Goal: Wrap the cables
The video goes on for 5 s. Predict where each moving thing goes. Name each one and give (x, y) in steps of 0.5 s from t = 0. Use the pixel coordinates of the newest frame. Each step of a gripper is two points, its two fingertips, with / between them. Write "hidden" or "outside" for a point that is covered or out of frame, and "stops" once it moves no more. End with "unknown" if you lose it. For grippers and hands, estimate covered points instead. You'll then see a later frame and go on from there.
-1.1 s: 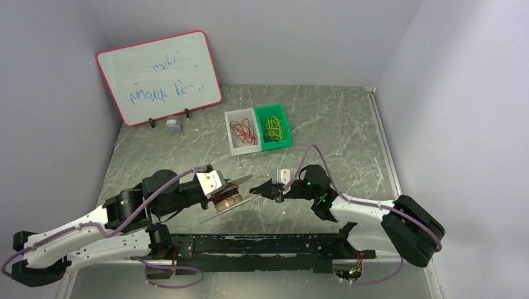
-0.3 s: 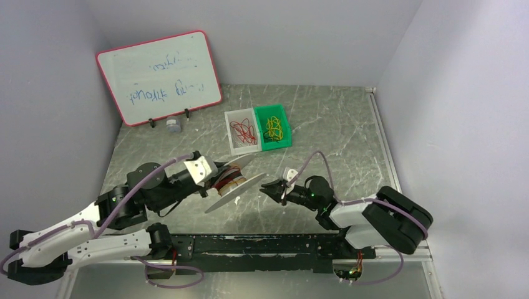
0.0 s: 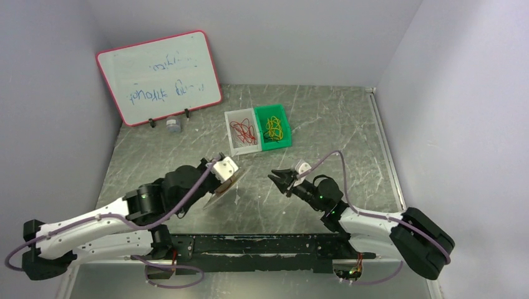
white cable spool: (218, 186) (210, 173) (194, 168) (185, 168) (178, 168) (175, 172) stops
robot's left gripper: (226, 162)/(226, 162) (218, 157)/(218, 158) (208, 151)/(208, 152) (196, 153)/(196, 153) (187, 144)/(187, 144) (187, 148)/(187, 149) (183, 150)/(188, 154) (184, 151)/(199, 161) (190, 149)/(207, 158) (190, 148)/(208, 157) (188, 147)/(208, 154)
robot's right gripper: (269, 174)/(271, 170) (278, 164)/(284, 161) (286, 163)/(297, 159) (287, 163)/(300, 160) (288, 162)/(301, 159) (287, 166)/(300, 162) (284, 167)/(297, 163) stops

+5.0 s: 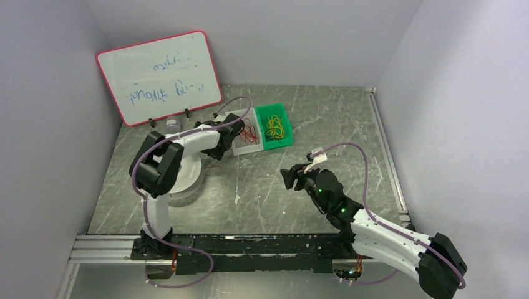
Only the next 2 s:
robot's left gripper: (188, 147)/(208, 154) (192, 144)/(214, 149) (194, 135)/(218, 138) (202, 122)/(228, 123) (204, 120)/(228, 123)
robot's right gripper: (282, 169)/(295, 165) (282, 169)/(296, 165) (284, 170)/(298, 166) (278, 166)/(295, 163) (271, 159)/(293, 156)

